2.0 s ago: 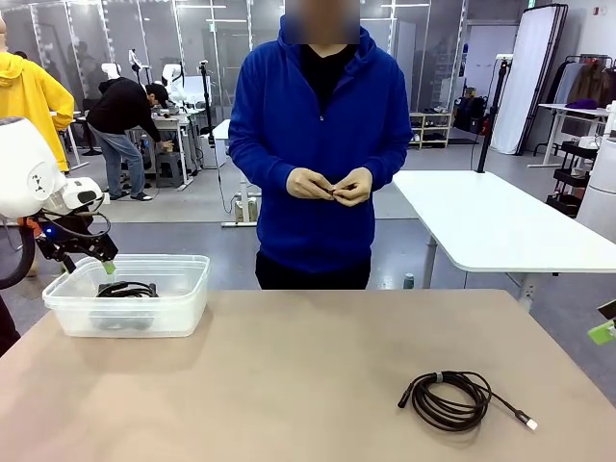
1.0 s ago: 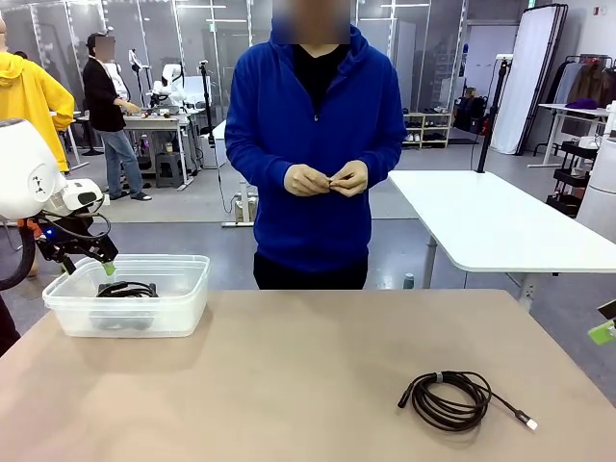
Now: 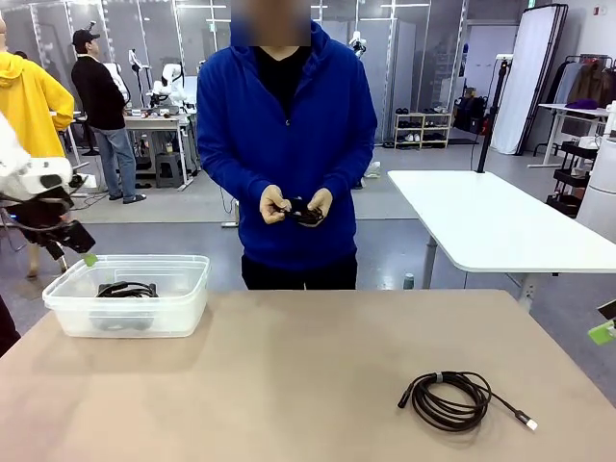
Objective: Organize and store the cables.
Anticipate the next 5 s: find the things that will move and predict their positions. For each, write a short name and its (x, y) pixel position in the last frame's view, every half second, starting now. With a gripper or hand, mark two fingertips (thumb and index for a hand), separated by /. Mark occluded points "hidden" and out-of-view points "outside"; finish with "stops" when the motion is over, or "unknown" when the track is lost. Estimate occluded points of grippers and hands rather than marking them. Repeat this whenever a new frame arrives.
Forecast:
tightly coiled black cable: (300, 212) (330, 227) (373, 264) (393, 289) (413, 314) (424, 329) stops
hand on the left: (288, 206)/(284, 216) (313, 223)/(305, 233) (346, 244)/(350, 255) (326, 258)/(326, 268) (305, 273)/(302, 282) (286, 283)/(281, 290) (275, 284)/(270, 291) (272, 282)/(267, 290) (274, 274)/(271, 282) (283, 272)/(279, 280) (257, 278)/(254, 286)
hand on the right: (309, 207)/(311, 218) (339, 232)/(333, 233) (391, 269)/(400, 275) (400, 266)/(407, 274) (409, 263)/(413, 272) (407, 256)/(409, 264) (395, 255)/(398, 260) (393, 269)/(396, 275) (386, 279)/(390, 286) (385, 284)/(390, 290) (360, 285)/(366, 291)
robot's left gripper: (90, 263)/(61, 256) (19, 277)/(4, 264) outside outside stops
robot's right gripper: (603, 316)/(594, 337) (603, 316)/(594, 337) (603, 316)/(594, 337) (603, 316)/(594, 337) (603, 316)/(594, 337) (602, 315)/(593, 337) (572, 303)/(559, 323) (550, 295)/(536, 315) (479, 304)/(465, 326) (458, 336)/(449, 363) (450, 363)/(444, 391)

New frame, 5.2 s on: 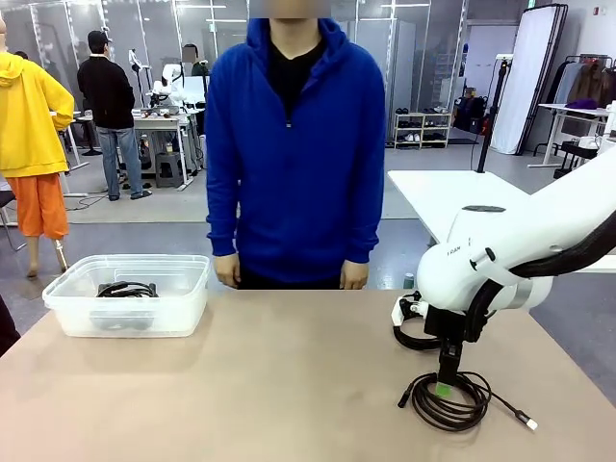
loosely coiled black USB cable: (454, 401) (454, 401) (444, 398) (430, 380) (419, 354) (377, 349) (313, 359) (281, 385) (279, 407) (284, 413) (284, 413)
hand on the left: (239, 280)/(236, 288) (221, 278)/(217, 288) (237, 281)/(232, 289) (249, 283)/(243, 290) stops
robot's right gripper: (449, 367)/(443, 396) (443, 385)/(443, 386) (442, 379)/(441, 382) (442, 363)/(442, 367) (443, 324)/(442, 328) (394, 318)/(392, 323) (324, 328)/(322, 332) (287, 357)/(286, 361) (285, 384)/(284, 389) (291, 366)/(283, 399) (294, 353)/(286, 386)

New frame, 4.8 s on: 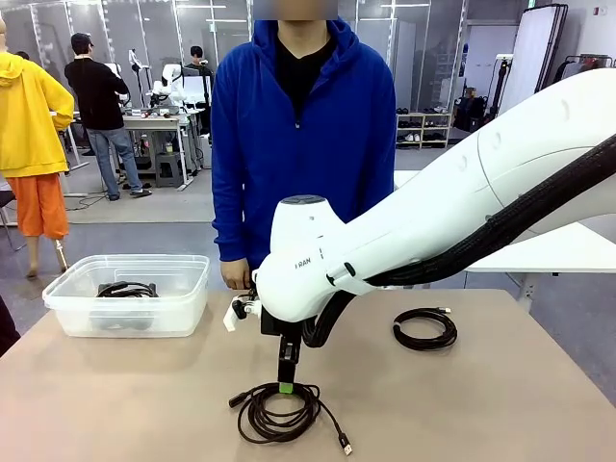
robot's left gripper: outside outside (41, 311)/(53, 275) (132, 308)/(146, 274) (223, 342)/(225, 305) (251, 348)/(248, 313) (251, 347)/(248, 311) (250, 359)/(247, 322) (266, 369)/(264, 332) (280, 387)/(278, 351) (290, 397)/(287, 362)
robot's right gripper: (290, 364)/(284, 392) (303, 334)/(293, 367) (366, 304)/(350, 334) (453, 301)/(437, 327) (559, 285)/(557, 315) outside outside stops

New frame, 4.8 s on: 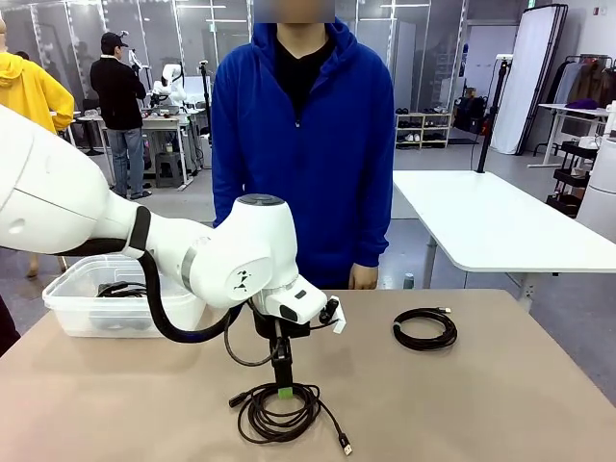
loosely coiled black USB cable: (284, 413) (284, 413) (284, 413) (287, 406) (286, 389) (269, 345) (263, 343) (234, 326) (157, 311) (101, 309) (105, 287)
robot's left gripper: (287, 393)/(284, 358) (293, 402)/(289, 368) (291, 391)/(289, 381) (291, 390)/(290, 382) (292, 366)/(291, 361) (275, 322)/(275, 318) (273, 323)/(273, 319) (248, 299)/(249, 295) (171, 287)/(173, 283) (111, 289)/(114, 284) (117, 266)/(119, 262)

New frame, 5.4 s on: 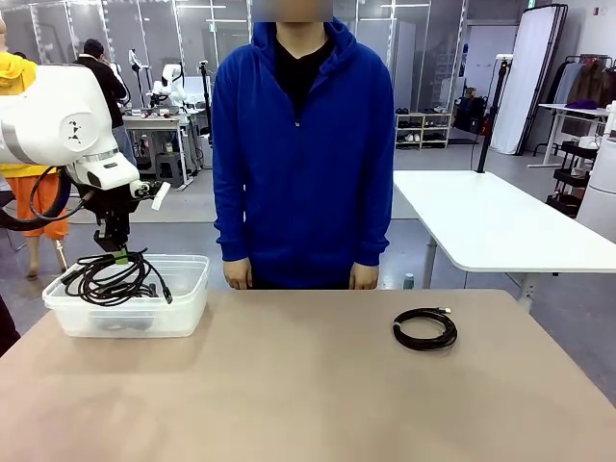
loosely coiled black USB cable: (113, 279) (118, 280) (124, 280) (130, 281) (132, 291) stops
robot's left gripper: (122, 262)/(124, 259) (120, 261)/(121, 257) (113, 253)/(113, 251) (125, 265)/(124, 263) (126, 281)/(121, 270) (125, 277)/(119, 263) (125, 274)/(117, 256) stops

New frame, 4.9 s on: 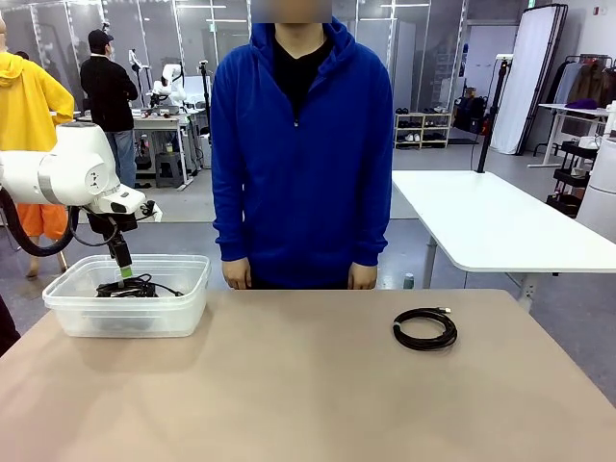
robot's left gripper: (125, 275)/(117, 257) (116, 271)/(107, 253) (76, 272)/(67, 254) (56, 284)/(45, 267) (56, 291)/(45, 274) (56, 291)/(45, 274) (54, 286)/(44, 268) (28, 288)/(30, 256) (18, 305)/(27, 265) stops
robot's right gripper: outside outside (608, 279)/outside (553, 268)/(548, 282) (530, 268)/(515, 281) (533, 268)/(517, 280) (466, 262)/(431, 264) (447, 275)/(411, 275) (435, 297)/(396, 298) (418, 316)/(381, 315) (416, 319)/(379, 317)

